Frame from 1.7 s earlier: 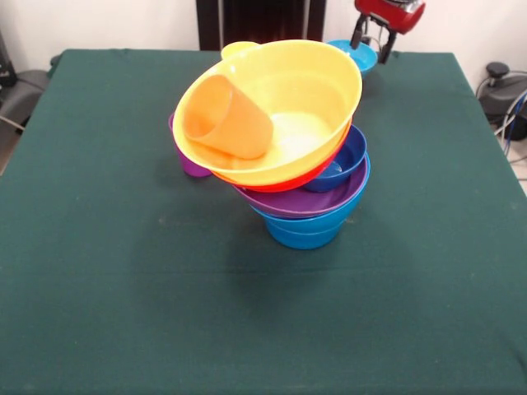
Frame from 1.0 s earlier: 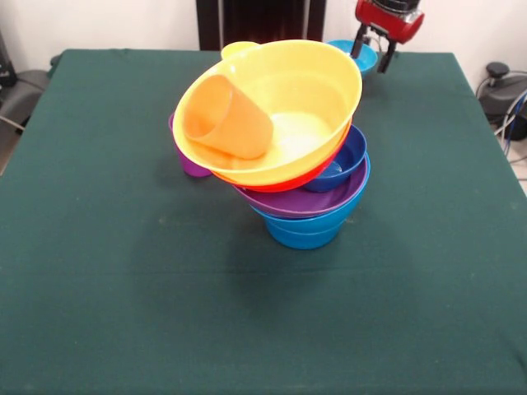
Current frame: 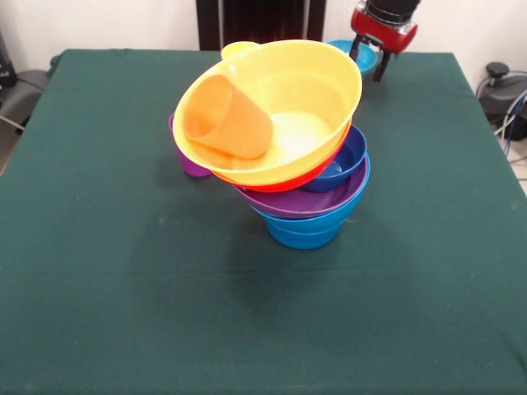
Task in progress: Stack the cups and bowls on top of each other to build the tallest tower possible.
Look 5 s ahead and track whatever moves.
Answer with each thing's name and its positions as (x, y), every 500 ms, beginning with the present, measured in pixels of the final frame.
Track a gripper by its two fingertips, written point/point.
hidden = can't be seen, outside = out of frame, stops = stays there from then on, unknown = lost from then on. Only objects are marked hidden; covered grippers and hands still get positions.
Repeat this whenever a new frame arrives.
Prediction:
small light blue bowl: (349, 61) (350, 61) (350, 62) (352, 61) (366, 55) (388, 27) (405, 2) hidden hidden (318, 1) (309, 6)
gripper: (374, 79)/(355, 68) (379, 82)/(359, 72) (369, 76)/(368, 75) (369, 75)/(368, 75) (386, 63)/(386, 63) (417, 25)/(417, 25) outside outside outside outside (346, 0)/(346, 0)

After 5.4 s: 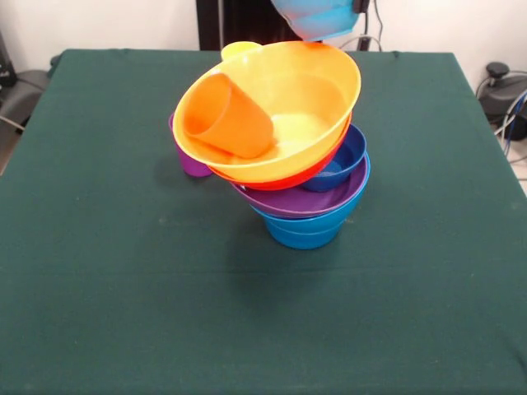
small light blue bowl: (314, 12) (315, 15) (304, 15) (297, 12) (303, 10) (297, 21) (289, 31) (279, 36) stops
gripper: (355, 9)/(355, 9) (354, 11)/(354, 11) (348, 18)/(348, 18) (343, 5)/(343, 5) outside (349, 12)/(349, 12) (337, 28)/(337, 28) (327, 33)/(327, 33) (327, 36)/(327, 36) stops

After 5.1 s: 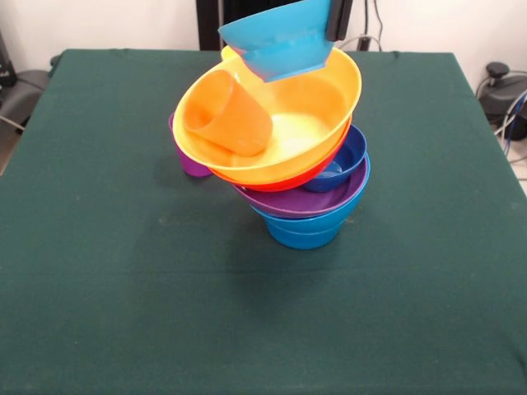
small light blue bowl: (277, 39) (276, 35) (261, 140) (255, 137) (255, 139) (256, 144) stops
gripper: (328, 37)/(328, 37) (330, 29)/(330, 29) (352, 35)/(312, 24) (355, 37)/(309, 24) (355, 37)/(310, 24) (332, 24)/(289, 10) outside outside outside (389, 10)/outside (414, 32)/(371, 22)

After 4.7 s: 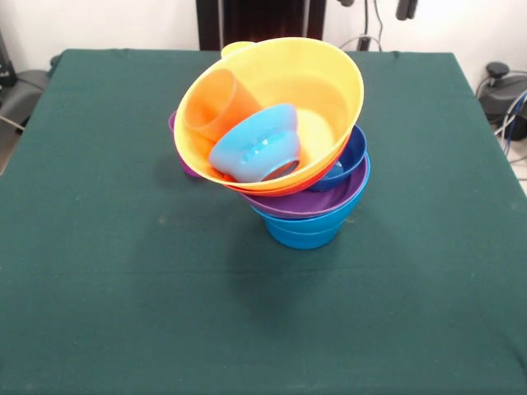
small light blue bowl: (256, 144) (256, 144) (256, 144) (256, 134) (260, 112) stops
large yellow bowl: (269, 114) (269, 114) (269, 114) (271, 110) (277, 100) stops
orange cup: (226, 109) (226, 109) (226, 109) (226, 103) (243, 89) (244, 86) (237, 89) stops
large red bowl: (277, 140) (277, 140) (277, 140) (278, 135) (282, 123) stops
gripper: (400, 17)/(357, 6) (417, 38)/(374, 29) (395, 58)/(356, 47) (386, 74)/(350, 63) (396, 65)/(363, 53) (408, 22)/(373, 10) outside outside outside outside outside

